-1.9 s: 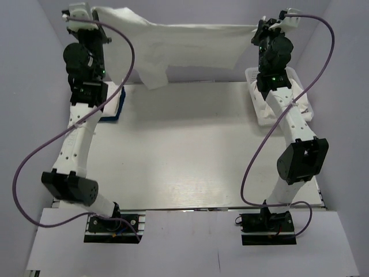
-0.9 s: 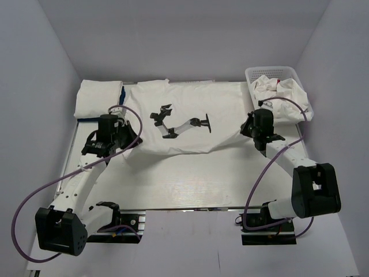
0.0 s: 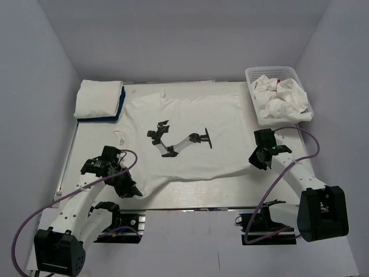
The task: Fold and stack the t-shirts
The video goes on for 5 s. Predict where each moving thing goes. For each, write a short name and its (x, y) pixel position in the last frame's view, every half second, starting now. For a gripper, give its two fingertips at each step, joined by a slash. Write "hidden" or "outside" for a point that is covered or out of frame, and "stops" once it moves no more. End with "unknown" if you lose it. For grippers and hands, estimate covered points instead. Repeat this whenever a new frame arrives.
white t-shirt with robot arm print: (182, 141) (180, 145) (179, 147) (179, 149) (181, 158) (184, 164) (184, 164) (185, 164) (188, 166) (192, 168) (193, 168)
robot's left gripper: (142, 195)/(142, 195) (134, 181)/(150, 169) (135, 137)/(151, 128) (136, 130)/(151, 124) (134, 156)/(150, 149) (132, 116)/(148, 110) (133, 128)/(146, 123) (142, 125)/(142, 125) (153, 128)/(153, 128) (157, 164)/(176, 163) (160, 152)/(175, 151)
robot's right gripper: (253, 163)/(255, 164) (250, 150)/(265, 162) (220, 126)/(236, 131) (218, 131)/(234, 134) (228, 152)/(245, 156) (225, 136)/(242, 138) (225, 138)/(242, 140) (225, 138)/(243, 140) (226, 139)/(243, 141) (225, 142)/(242, 145) (225, 142)/(242, 145)

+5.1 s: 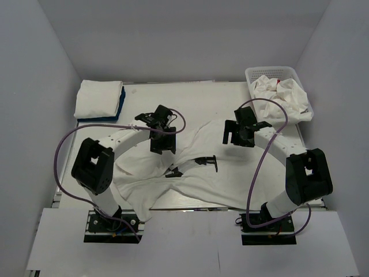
white t-shirt with robot arm print: (193, 168) (193, 168) (193, 168) (193, 167) (190, 161) (187, 156) (184, 154) (183, 154) (181, 152) (172, 135) (172, 135)
robot's left gripper: (162, 153)/(175, 153) (158, 155)/(170, 155) (161, 157)/(169, 157) (163, 147)/(163, 147) (161, 110)/(161, 110) (144, 84)/(158, 92) (139, 119)/(155, 117) (148, 122)/(153, 119) (144, 112)/(144, 112) (125, 99)/(141, 97) (128, 101)/(144, 97)
robot's right gripper: (225, 142)/(242, 145) (225, 142)/(243, 144) (226, 142)/(243, 144) (226, 142)/(243, 144) (227, 143)/(245, 145) (228, 142)/(246, 144) (227, 143)/(244, 144) (227, 142)/(244, 144) (227, 142)/(244, 144) (227, 142)/(245, 144) (206, 148)/(222, 144)

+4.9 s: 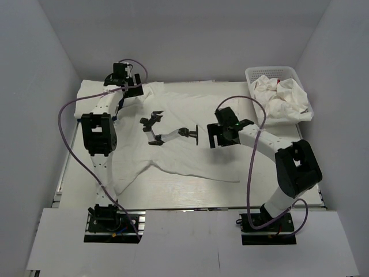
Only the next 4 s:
white t-shirt with robot arm print: (172, 135) (172, 135) (179, 148) (184, 156) (185, 156) (186, 155) (188, 154) stops
robot's left gripper: (126, 97)/(141, 94) (136, 137)/(151, 131) (151, 163)/(167, 158) (146, 121)/(164, 117) (138, 124)/(155, 126) (127, 125)/(144, 127) (117, 110)/(133, 108) (126, 104)/(142, 102) (145, 121)/(161, 120)
robot's right gripper: (213, 146)/(230, 143) (207, 156)/(223, 153) (230, 172)/(248, 172) (206, 148)/(223, 144) (199, 155)/(214, 150) (203, 152)/(218, 148) (206, 152)/(221, 148) (205, 149)/(221, 145) (218, 133)/(235, 133)

